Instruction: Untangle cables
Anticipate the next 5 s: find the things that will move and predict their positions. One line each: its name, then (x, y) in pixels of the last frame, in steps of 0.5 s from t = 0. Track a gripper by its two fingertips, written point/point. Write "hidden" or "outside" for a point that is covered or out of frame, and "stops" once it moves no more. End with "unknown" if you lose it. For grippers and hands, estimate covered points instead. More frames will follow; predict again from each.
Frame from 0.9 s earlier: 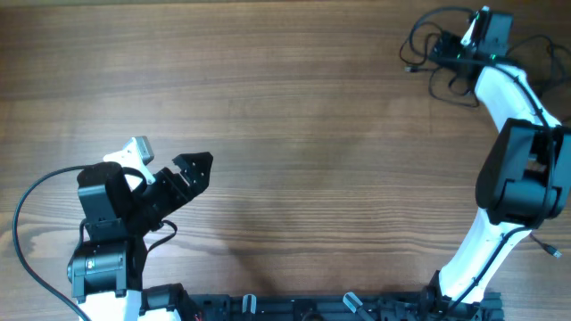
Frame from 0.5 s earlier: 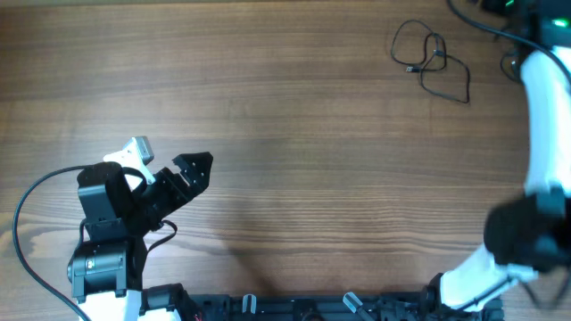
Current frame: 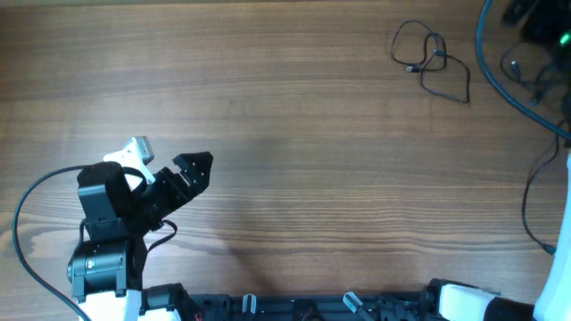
robot's left gripper: (181, 175)/(210, 156) (181, 175)/(210, 156) (181, 175)/(210, 156) (181, 175)/(210, 156) (181, 175)/(210, 156) (181, 175)/(210, 156) (181, 175)/(210, 156) (181, 175)/(210, 156) (181, 175)/(210, 156) (184, 189)/(218, 180) (173, 199)/(212, 206)
robot's right gripper: outside (506, 68)/outside (476, 187)/(524, 211) (481, 194)/(505, 234) (475, 184)/(493, 222) (436, 156)/(479, 162) (423, 162)/(471, 164) stops

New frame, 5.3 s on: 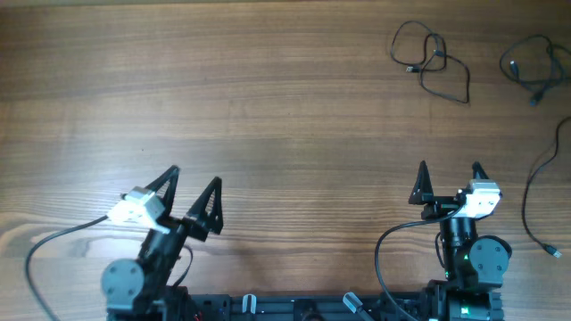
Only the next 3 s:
robot's left gripper: (178, 166)/(218, 177) (169, 171)/(209, 171) (167, 170)/(211, 173) (162, 170)/(208, 172) (155, 170)/(201, 171) stops

